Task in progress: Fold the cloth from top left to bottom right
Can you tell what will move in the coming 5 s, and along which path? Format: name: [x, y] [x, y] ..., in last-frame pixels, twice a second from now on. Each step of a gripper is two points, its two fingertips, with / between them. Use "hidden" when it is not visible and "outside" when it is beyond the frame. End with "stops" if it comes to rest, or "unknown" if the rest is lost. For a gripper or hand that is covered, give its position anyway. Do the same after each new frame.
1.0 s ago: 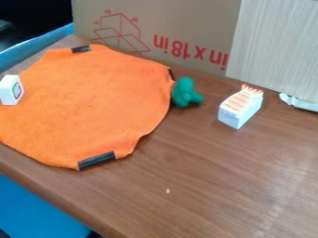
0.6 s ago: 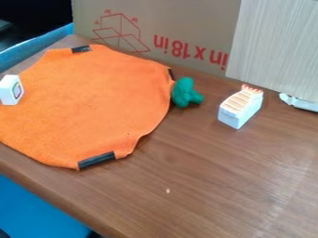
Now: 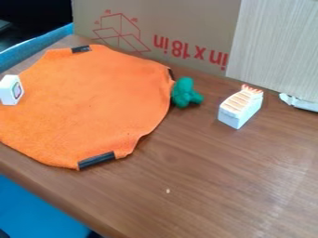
black robot gripper: outside outside outside outside [58, 41]/[55, 32] [64, 45]/[61, 35] [74, 56]/[70, 44] [78, 59]/[73, 47] [80, 57]/[77, 52] [68, 49]/[67, 46] [65, 51]/[63, 48]

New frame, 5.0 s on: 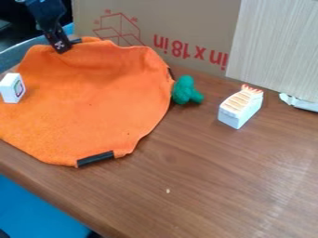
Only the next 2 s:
orange cloth: [82, 99] [81, 97] [80, 99] [80, 107] [81, 112]
black robot gripper: [65, 51]/[63, 48] [60, 49]/[58, 46] [57, 55]/[55, 52] [57, 73]/[54, 70] [57, 88]/[54, 86]

